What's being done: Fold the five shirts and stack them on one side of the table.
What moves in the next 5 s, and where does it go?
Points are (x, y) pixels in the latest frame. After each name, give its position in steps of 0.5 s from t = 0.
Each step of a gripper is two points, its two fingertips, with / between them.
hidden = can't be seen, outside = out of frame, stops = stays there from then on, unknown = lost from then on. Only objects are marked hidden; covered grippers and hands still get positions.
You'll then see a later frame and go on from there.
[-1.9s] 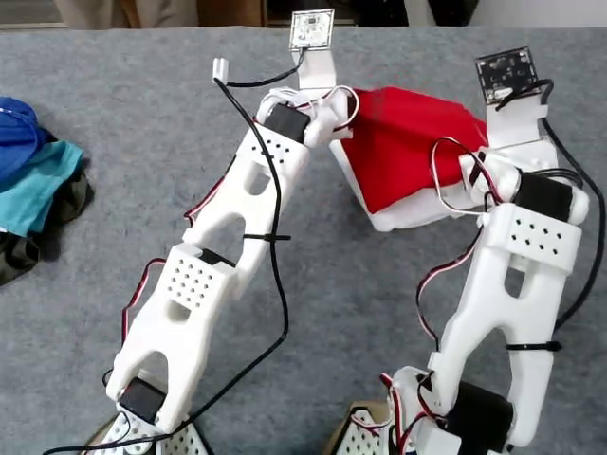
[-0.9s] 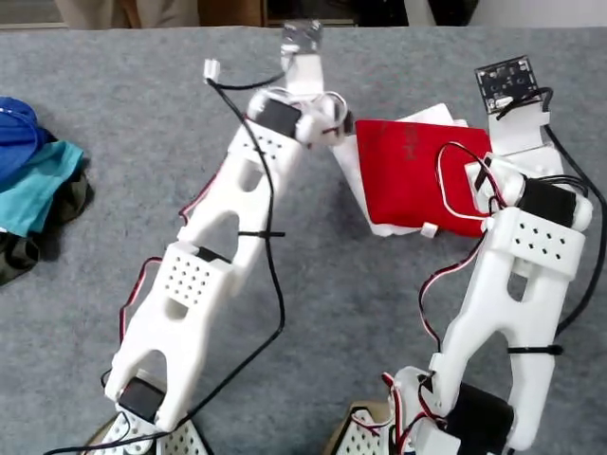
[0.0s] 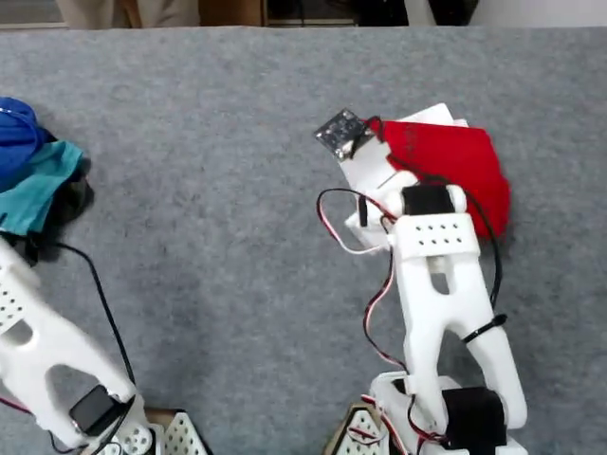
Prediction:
blue shirt: (13, 137) (15, 142) (20, 144) (47, 152) (71, 164) (77, 166) (76, 161) (101, 165) (149, 187) (198, 226) (206, 259)
teal shirt: (28, 188) (34, 188) (44, 179) (11, 185) (13, 190) (13, 193) (16, 196) (26, 207) (36, 209) (44, 201) (46, 200)
dark olive shirt: (38, 220) (41, 215) (48, 203) hidden (27, 231) (27, 231) (30, 230) (33, 202) (34, 182) hidden hidden
left gripper: outside outside (8, 121)/(17, 118) (150, 159)/(194, 166) (95, 200)/(134, 198) (93, 218)/(126, 214) (137, 222)/(151, 221) (154, 216)/(165, 217) (164, 201)/(181, 203) (154, 192)/(180, 193) (111, 209)/(138, 205)
right gripper: (360, 227)/(376, 218) (360, 234)/(374, 225) (360, 241)/(374, 232) (360, 242)/(374, 233) (360, 247)/(373, 239) (359, 250)/(373, 241) (359, 250)/(373, 242) (359, 250)/(373, 242) (359, 249)/(373, 240) (333, 249)/(347, 238) (268, 254)/(283, 238)

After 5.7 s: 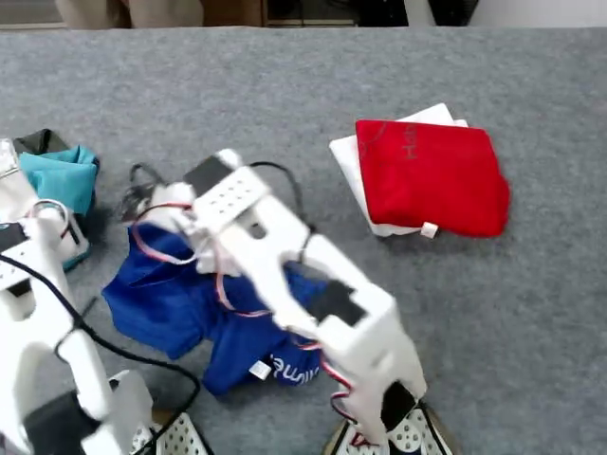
blue shirt: (218, 305) (218, 301) (227, 281) (243, 252) (245, 250) (245, 249) (245, 248) (245, 248) (246, 236) (253, 209) (270, 202)
teal shirt: (49, 199) (33, 198) (23, 190) (24, 187) (25, 195) (27, 201) (27, 205) stops
left gripper: (52, 232)/(80, 222) (19, 237)/(29, 231) (0, 233)/(1, 229) (0, 226)/(4, 222) (0, 264)/(0, 258) outside (0, 260)/(0, 254) outside outside outside (84, 226)/(124, 214)
right gripper: (176, 262)/(193, 239) (189, 246)/(198, 235) (231, 210)/(238, 202) (286, 171)/(294, 164) (286, 171)/(298, 159) (222, 193)/(238, 174) (171, 236)/(185, 217) (150, 267)/(159, 252) (148, 226)/(154, 217) (174, 140)/(182, 132) (249, 84)/(263, 75)

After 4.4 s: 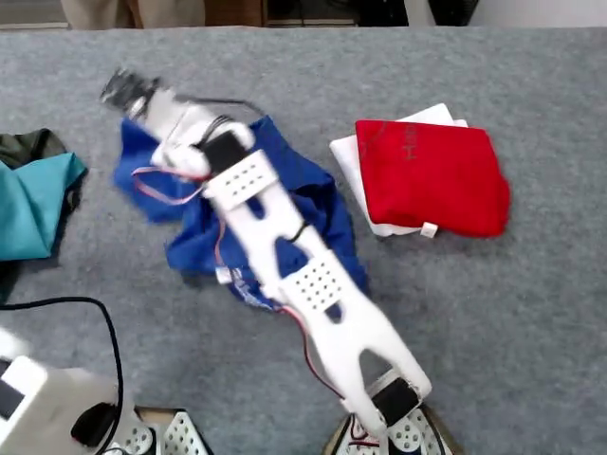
blue shirt: (249, 210) (268, 201) (274, 209) (274, 209) (274, 209) (274, 209) (273, 207) (270, 204) (267, 200) (234, 211) (175, 250)
left gripper: outside (59, 231)/(99, 216) (186, 207)/(224, 207) (259, 230)/(285, 235) (289, 237)/(307, 243) (290, 233)/(302, 238) (273, 226)/(282, 229) (230, 212)/(239, 215) (186, 199)/(196, 201) (116, 219)/(126, 219) (37, 272)/(47, 268)
right gripper: (159, 152)/(167, 144) (231, 91)/(243, 83) (318, 55)/(343, 40) (435, 50)/(464, 47) (484, 46)/(515, 48) (489, 45)/(519, 47) (485, 44)/(515, 45) (469, 44)/(499, 44) (452, 44)/(483, 42) (388, 80)/(415, 73) (272, 165)/(291, 152)

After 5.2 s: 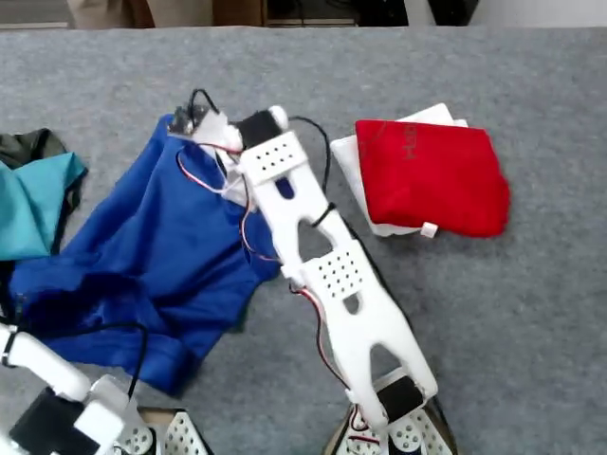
blue shirt: (152, 265) (160, 265) (194, 265) (220, 272) (225, 275) (224, 275) (224, 275) (222, 277) (219, 281) (216, 286) (215, 289)
left gripper: (6, 294)/(15, 288) (4, 295)/(23, 281) (21, 294)/(61, 273) (63, 298)/(97, 280) (71, 308)/(97, 299) (57, 310)/(70, 301) (54, 311)/(64, 303) (45, 308)/(55, 301) (32, 307)/(41, 299) (19, 306)/(28, 298) outside
right gripper: (226, 199)/(241, 184) (261, 207)/(269, 200) (329, 248)/(336, 242) (362, 307)/(372, 300) (365, 315)/(379, 298) (329, 251)/(345, 234) (281, 191)/(299, 174) (255, 182)/(271, 166) (237, 187)/(252, 173) (220, 193)/(233, 181) (220, 195)/(233, 184)

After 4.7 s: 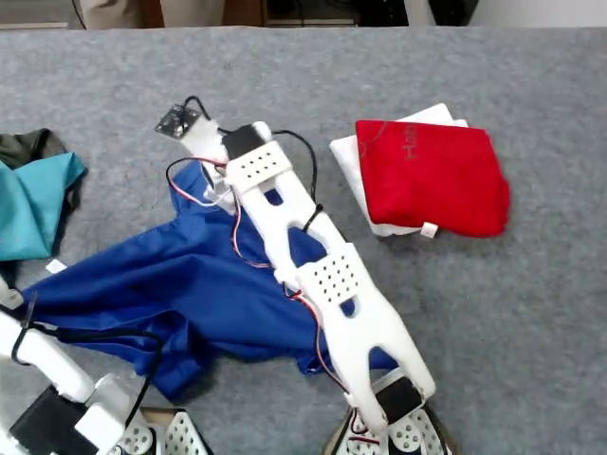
blue shirt: (214, 287) (216, 291) (217, 295) (218, 299) (218, 299) (218, 299) (219, 298) (221, 292) (226, 286) stops
left gripper: (13, 305)/(23, 298) outside outside outside outside outside outside (5, 327)/(19, 313) (21, 322)/(47, 307) (16, 301)/(38, 286) (48, 309)/(68, 302)
right gripper: (212, 195)/(226, 184) (224, 195)/(238, 184) (236, 195)/(250, 184) (249, 195)/(262, 184) (246, 195)/(261, 184) (245, 196)/(260, 185) (250, 193)/(258, 186) (252, 174)/(260, 167) (260, 156)/(267, 149) (260, 159)/(267, 152) (261, 162)/(268, 155)

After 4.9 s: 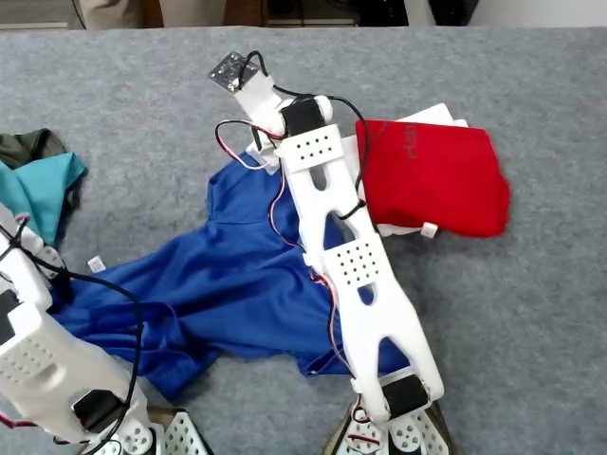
blue shirt: (228, 286) (229, 287) (230, 288) (230, 288) (230, 288) (230, 288) (230, 288) (230, 288) (228, 287) (188, 227) (194, 144)
left gripper: (47, 305)/(68, 298) (50, 326)/(65, 320) (44, 340)/(57, 333) (13, 327)/(39, 310) (9, 327)/(48, 302) (12, 341)/(49, 317) (21, 349)/(56, 327) (27, 351)/(60, 328) (32, 326)/(42, 318) (0, 199)/(0, 191) outside
right gripper: (260, 161)/(267, 155) (265, 165)/(272, 158) (268, 168)/(276, 161) (268, 168)/(276, 161) (268, 168)/(276, 161) (268, 168)/(276, 161) (268, 168)/(276, 161) (268, 168)/(276, 161) (268, 168)/(276, 161) (277, 19)/(288, 11) (400, 0)/(417, 0)

